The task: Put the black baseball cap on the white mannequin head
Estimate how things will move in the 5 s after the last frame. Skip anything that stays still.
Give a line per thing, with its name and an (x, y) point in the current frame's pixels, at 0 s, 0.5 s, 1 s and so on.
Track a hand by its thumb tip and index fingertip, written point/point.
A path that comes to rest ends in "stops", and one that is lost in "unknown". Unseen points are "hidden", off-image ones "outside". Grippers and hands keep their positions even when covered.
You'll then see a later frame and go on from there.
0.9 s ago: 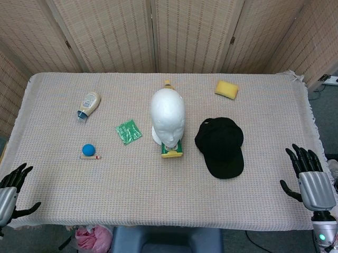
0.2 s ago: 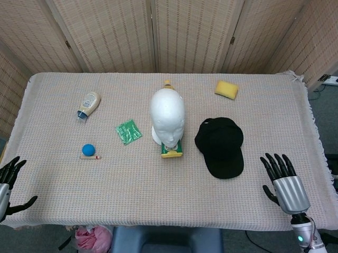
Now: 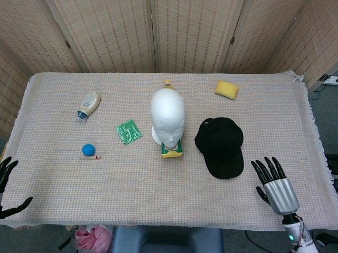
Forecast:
black baseball cap: (220, 146) (220, 146) (220, 146) (219, 143) (219, 138) (224, 124) (226, 104) (212, 75) (176, 77) (169, 95) (169, 109)
left robot hand: (32, 198)/(18, 161) (15, 197)/(0, 162) (5, 198)/(0, 162) (3, 198)/(0, 163) outside outside outside outside outside outside outside
right robot hand: (257, 187)/(251, 161) (234, 188)/(227, 167) (228, 181)/(223, 162) (227, 172)/(223, 157) (227, 165)/(225, 154) (236, 144)/(236, 137) (243, 124)/(242, 117) (228, 104)/(226, 96) (186, 103)/(183, 96) (178, 121)/(173, 115) (175, 138)/(171, 133)

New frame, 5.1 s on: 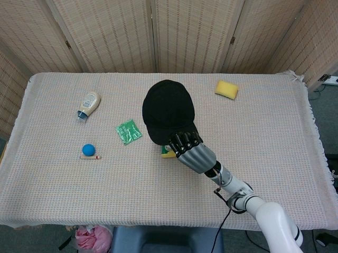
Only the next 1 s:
right robot hand: (175, 141)/(171, 136) (173, 145)/(169, 139) (163, 149)/(157, 135)

